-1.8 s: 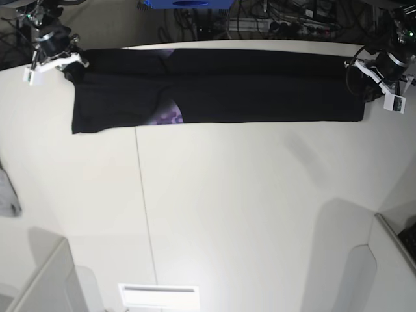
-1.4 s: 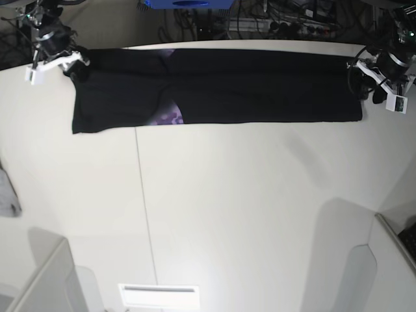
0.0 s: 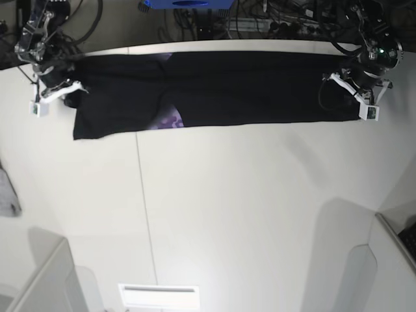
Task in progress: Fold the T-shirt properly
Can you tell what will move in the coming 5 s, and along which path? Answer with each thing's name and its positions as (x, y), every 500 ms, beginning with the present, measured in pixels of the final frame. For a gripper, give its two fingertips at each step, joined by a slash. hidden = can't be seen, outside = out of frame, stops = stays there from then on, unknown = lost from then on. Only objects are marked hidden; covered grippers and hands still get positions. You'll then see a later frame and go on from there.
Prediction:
black T-shirt: (213, 90) (211, 100) (210, 109) (208, 119) (208, 119) (208, 119) (208, 119) (211, 118) (211, 118) (201, 118) (192, 118)
robot's left gripper: (341, 105)/(341, 105) (339, 101)/(339, 101) (336, 118)/(336, 118) (348, 136)/(348, 136) (378, 120)/(368, 121) (368, 115)/(344, 119) (344, 117)/(333, 120) (342, 116)/(340, 116) (343, 121)/(340, 121) (316, 120)/(313, 119) (289, 114)/(286, 112)
robot's right gripper: (72, 110)/(72, 110) (94, 108)/(94, 108) (88, 128)/(88, 128) (84, 134)/(84, 134) (87, 134)/(87, 134) (89, 127)/(88, 127) (89, 123)/(89, 123) stops

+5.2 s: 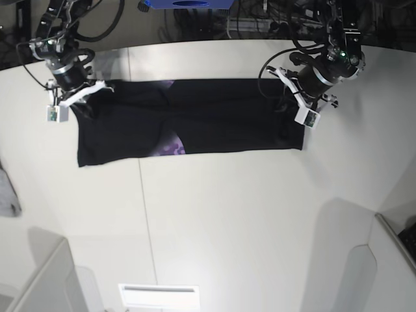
black T-shirt: (188, 118) (186, 118) (181, 118) (177, 118) (174, 118) (172, 118) (172, 118) (172, 118) (172, 118) (172, 118) (165, 118)
robot's left gripper: (277, 112)/(274, 110) (262, 111)/(260, 110) (238, 120)/(235, 119) (218, 116)/(215, 115) (206, 119)/(203, 118) (194, 119)/(191, 118) (194, 120)/(192, 118) (191, 128)/(166, 110) (171, 142)/(146, 123) (196, 137)/(196, 137) (161, 122)/(161, 122)
robot's right gripper: (91, 122)/(91, 122) (91, 122)/(91, 122) (91, 122)/(91, 122) (83, 121)/(83, 121) (83, 121)/(83, 121) (82, 124)/(82, 124) (82, 125)/(82, 125) (82, 125)/(82, 125) (82, 126)/(82, 126) (84, 134)/(84, 134) (84, 133)/(84, 133)

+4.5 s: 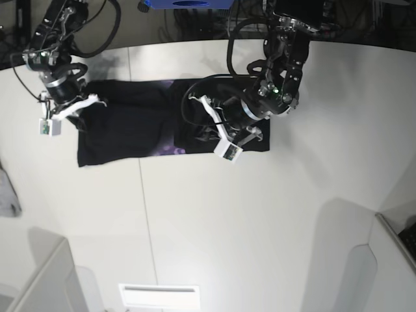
black T-shirt: (172, 118) (165, 118) (164, 118) (177, 120) (203, 122) (203, 122) (203, 122) (203, 122) (203, 122) (203, 122) (196, 123)
robot's left gripper: (196, 137)/(196, 137) (161, 122)/(161, 122) (187, 115)/(187, 115) (231, 120)/(231, 120) (261, 142)/(261, 142) (329, 135)/(329, 135) (354, 115)/(354, 115) (335, 122)/(335, 122) (319, 121)/(319, 121) (308, 122)/(308, 122) (288, 122)/(288, 122)
robot's right gripper: (84, 134)/(84, 134) (84, 133)/(84, 133) (81, 138)/(81, 138) (78, 134)/(60, 128) (96, 125)/(78, 123) (115, 129)/(99, 128) (110, 133)/(98, 129) (114, 134)/(102, 129) (124, 132)/(112, 128) (136, 134)/(125, 130) (122, 129)/(117, 128)

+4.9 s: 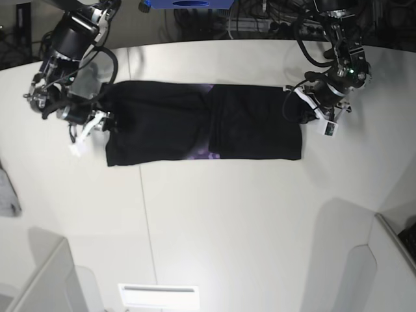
black T-shirt: (202, 122) (173, 124) (161, 130) (170, 135) (179, 136) (173, 137) (179, 137) (184, 135) stops
robot's left gripper: (294, 122)/(294, 122) (259, 126)/(259, 126) (235, 128)/(235, 128) (234, 131)/(234, 130) (234, 129)/(234, 129) (215, 129)/(215, 128) (214, 129)/(214, 129) (215, 129)/(215, 129) (216, 128)/(216, 128) (262, 117)/(262, 117) (293, 110)/(292, 110)
robot's right gripper: (128, 132)/(120, 130) (100, 131)/(99, 130) (96, 149)/(95, 149) (119, 162)/(117, 162) (150, 157)/(148, 157) (149, 159)/(147, 159) (168, 161)/(166, 162) (195, 148)/(192, 148) (194, 145)/(192, 145) (202, 142)/(184, 146) (221, 135)/(203, 141)

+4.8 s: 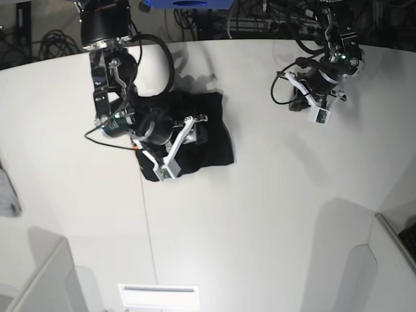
black T-shirt: (184, 133) (183, 133) (182, 133) (181, 133) (181, 133) (181, 133) (182, 130) (183, 126) (184, 117) (189, 110) (192, 105)
robot's left gripper: (288, 110)/(288, 110) (292, 110)/(292, 110) (289, 111)/(289, 111) (269, 129)/(246, 119) (243, 138)/(218, 135) (221, 143)/(196, 143) (213, 139)/(210, 139) (210, 137)/(207, 135) (200, 138)/(198, 135) (201, 157)/(199, 152) (194, 130)/(196, 126)
robot's right gripper: (204, 145)/(186, 149) (241, 124)/(223, 131) (203, 149)/(203, 149) (159, 153)/(159, 153) (121, 148)/(121, 148) (104, 144)/(104, 144) (92, 144)/(92, 144) (68, 126)/(68, 126) (54, 108)/(54, 108) (65, 93)/(65, 93) (64, 81)/(64, 81)

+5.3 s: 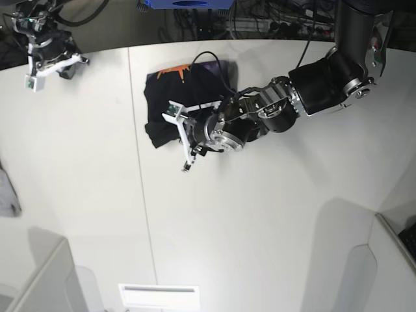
black T-shirt: (191, 105) (186, 108) (182, 108) (180, 111) stops
robot's left gripper: (184, 134)/(186, 130) (173, 136)/(175, 132) (169, 137)/(171, 133) (153, 167)/(167, 141) (168, 202)/(164, 168) (239, 137)/(222, 107) (285, 64)/(261, 39) (288, 3)/outside outside outside (270, 1)/outside
robot's right gripper: (67, 81)/(67, 81) (66, 79)/(66, 79) (66, 80)/(65, 80) (66, 80)/(66, 80) (52, 82)/(52, 82) (38, 78)/(38, 78) (40, 33)/(40, 33) outside outside outside outside

